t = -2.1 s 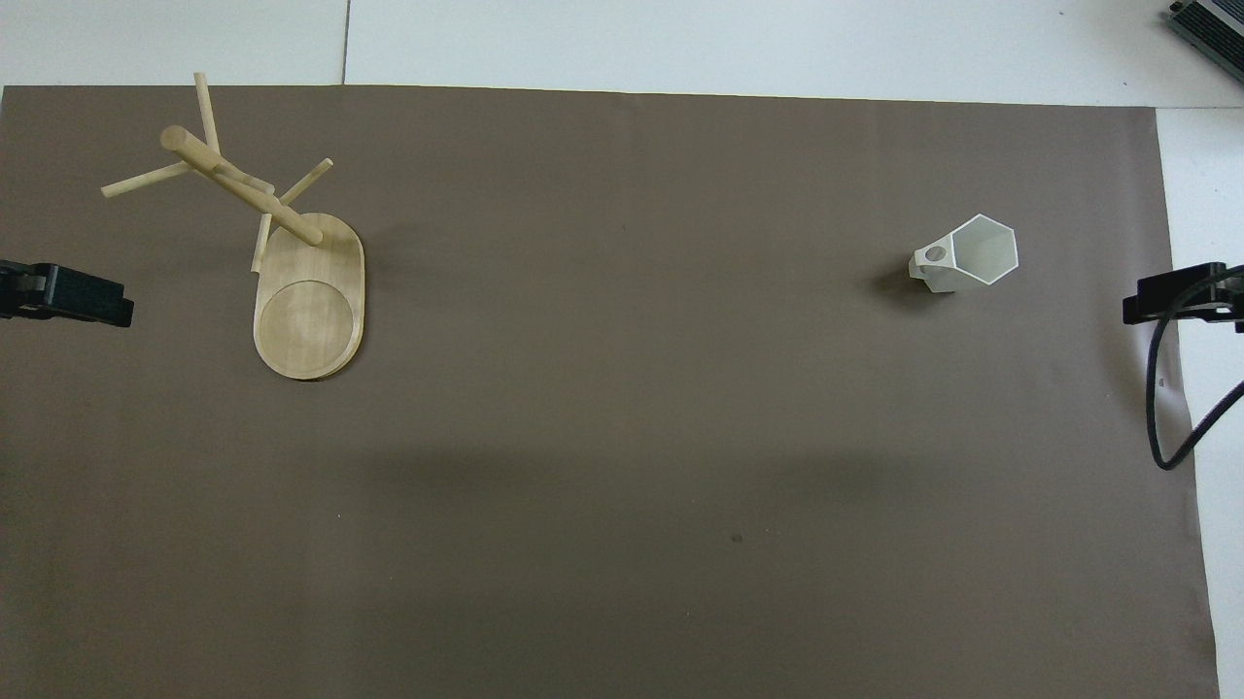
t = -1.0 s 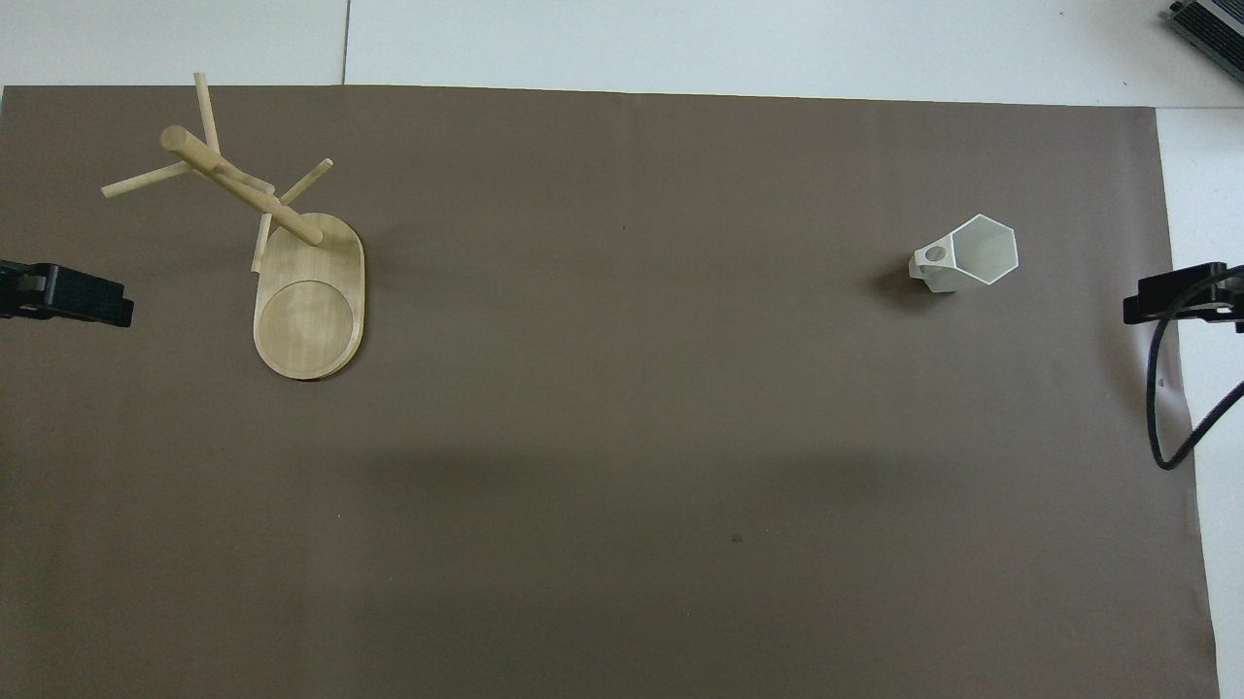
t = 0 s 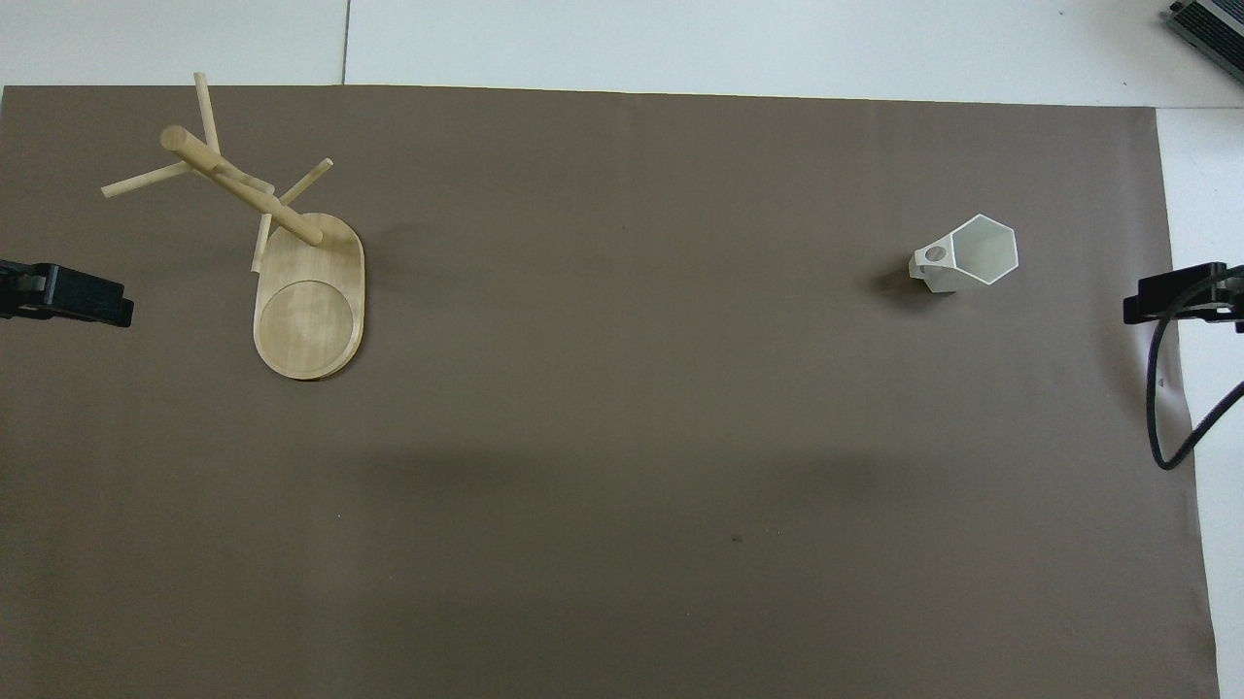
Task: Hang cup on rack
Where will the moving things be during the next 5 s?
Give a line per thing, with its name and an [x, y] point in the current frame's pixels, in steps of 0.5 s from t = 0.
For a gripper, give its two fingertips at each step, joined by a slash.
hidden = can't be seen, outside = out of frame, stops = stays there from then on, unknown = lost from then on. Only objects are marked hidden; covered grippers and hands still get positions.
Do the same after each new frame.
robot's right gripper: [1239, 320]/[1134, 312] [1239, 319]/[1134, 311] [1233, 292]/[1130, 284] [1182, 255]/[1086, 249] [1102, 232]/[1020, 230] [1050, 247]/[977, 250] [1042, 256]/[970, 261] [1057, 259]/[985, 262] [1055, 261]/[986, 262] [1030, 262]/[999, 262] [1020, 262]/[1003, 262]

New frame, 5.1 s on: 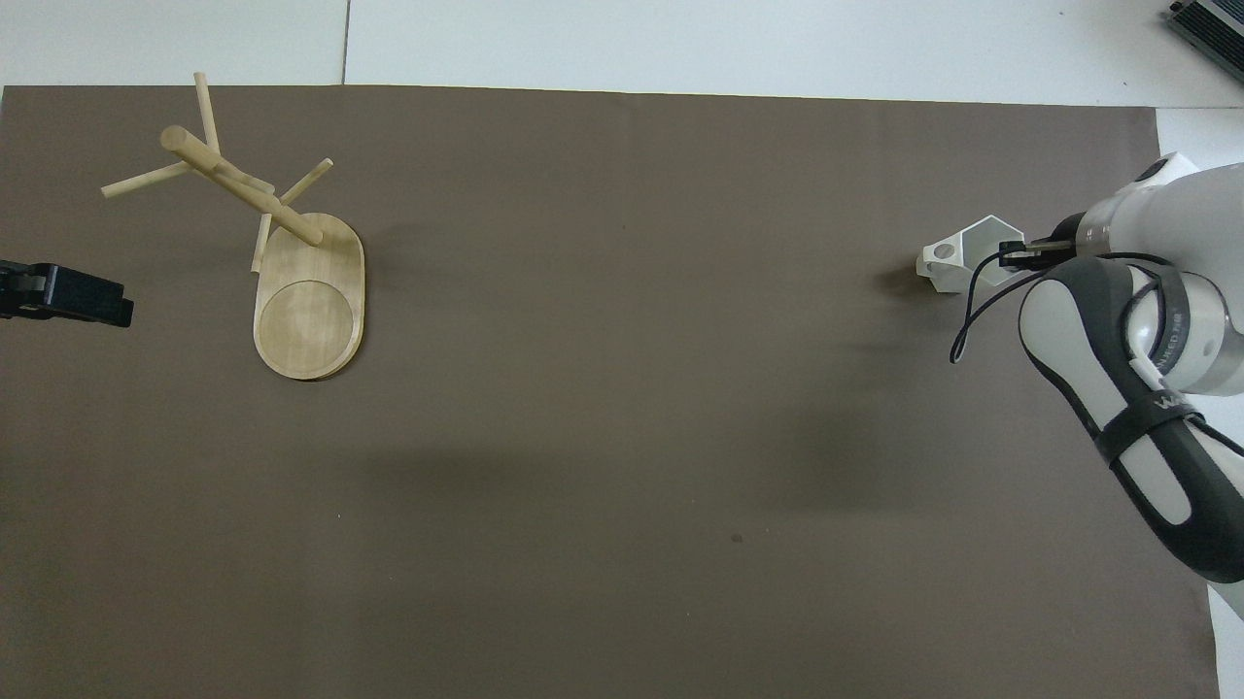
white hexagonal cup: [974, 254] [974, 254] [940, 249] [824, 248] [672, 250] [554, 228] [464, 230] [387, 263] [357, 266] [345, 278] [340, 285]
robot's left gripper: [118, 312]/[6, 304] [118, 312]/[6, 304] [118, 312]/[6, 304] [118, 312]/[6, 304] [118, 312]/[6, 304] [119, 317]/[6, 309] [163, 347]/[53, 377] [204, 375]/[134, 465] [161, 323]/[151, 432] [158, 269]/[173, 377] [191, 237]/[214, 342]
robot's right gripper: [1017, 261]/[1005, 262] [1013, 259]/[1010, 259] [995, 249]/[992, 248] [858, 250]/[855, 250] [716, 260]/[714, 259] [612, 246]/[609, 245] [506, 255]/[503, 254] [447, 292]/[444, 290] [421, 292]/[418, 291] [409, 302]/[405, 301] [404, 310]/[401, 309]

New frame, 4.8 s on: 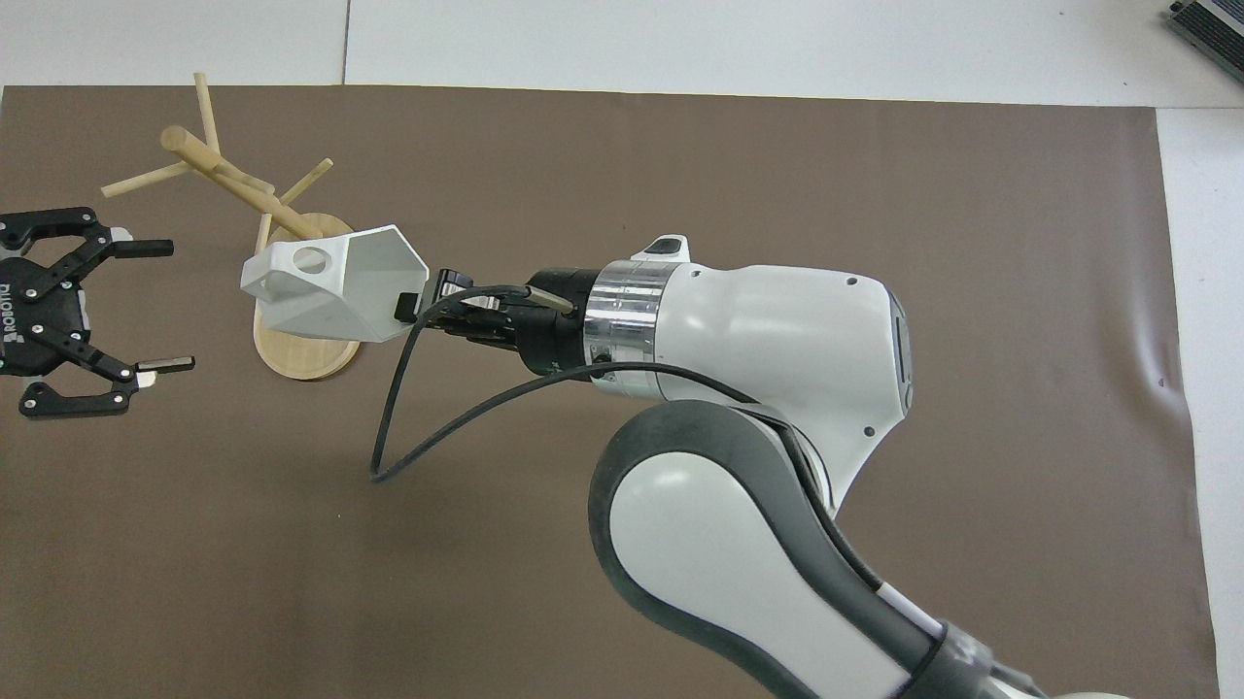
white hexagonal cup: [340, 285] [340, 285] [340, 285] [339, 285] [334, 283] [324, 281] [318, 289] [318, 300] [317, 268] [322, 244] [308, 230]
robot's left gripper: [167, 250]/[188, 356] [258, 237]/[279, 340] [301, 243]/[319, 346] [325, 260]/[337, 337] [324, 260]/[337, 337] [313, 256]/[327, 333] [306, 264]/[319, 339] [296, 288]/[311, 356] [285, 275]/[321, 325] [291, 256]/[334, 296] [279, 246]/[325, 282]
robot's right gripper: [404, 309]/[401, 308] [404, 310]/[401, 309] [404, 311]/[401, 309] [405, 309]/[402, 307] [407, 309]/[400, 306] [426, 319]/[387, 303] [456, 328]/[380, 297] [494, 302]/[424, 267] [656, 235]/[597, 201] [812, 235]/[743, 220] [941, 242]/[871, 229]

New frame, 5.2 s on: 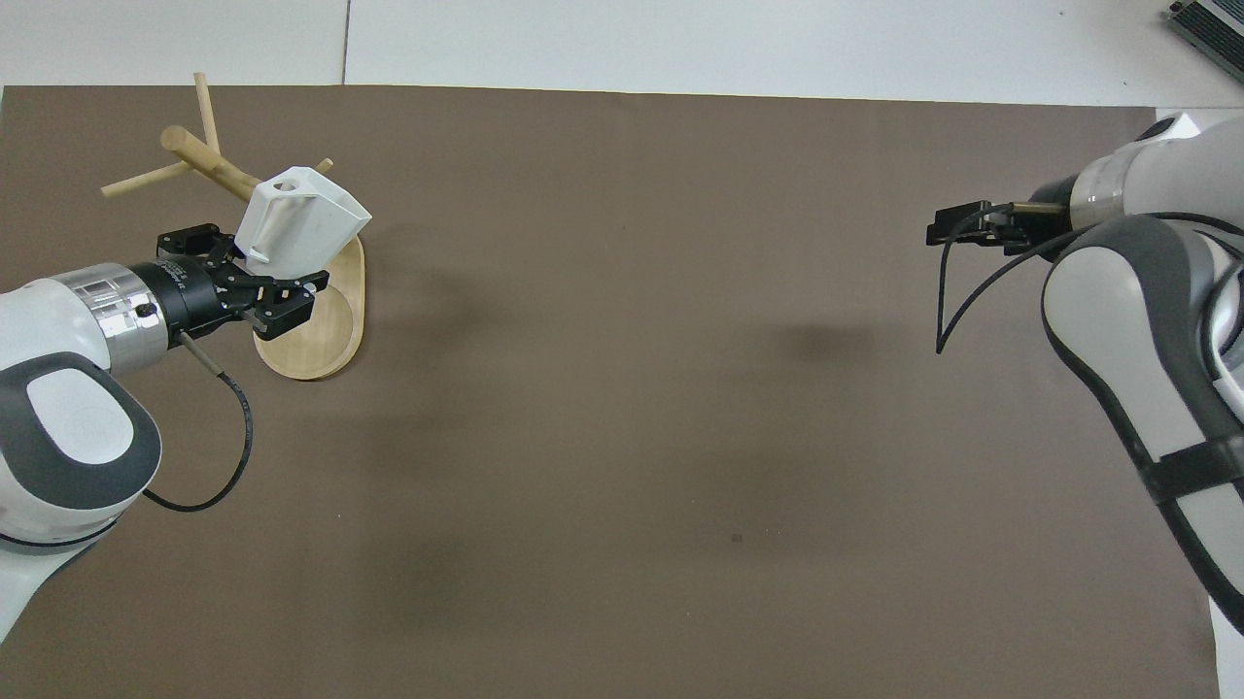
white hexagonal cup: [301, 223] [291, 212] [276, 202] stops
robot's left gripper: [272, 242]/[319, 275] [262, 236]/[312, 263] [249, 230]/[302, 251] [241, 229]/[302, 251] [227, 222]/[299, 252] [181, 223]/[244, 281] [117, 230]/[137, 325] [76, 256]/[16, 339] [77, 302]/outside [80, 347]/outside [87, 346]/outside
robot's right gripper: [998, 245]/[926, 235] [1064, 266]/[989, 254] [1114, 294]/[1030, 275] [1160, 310]/[1065, 290] [1175, 312]/[1076, 291] [1169, 321]/[1070, 301] [1143, 326]/[1043, 308] [1152, 319]/[1053, 300] [1182, 311]/[1077, 295] stops

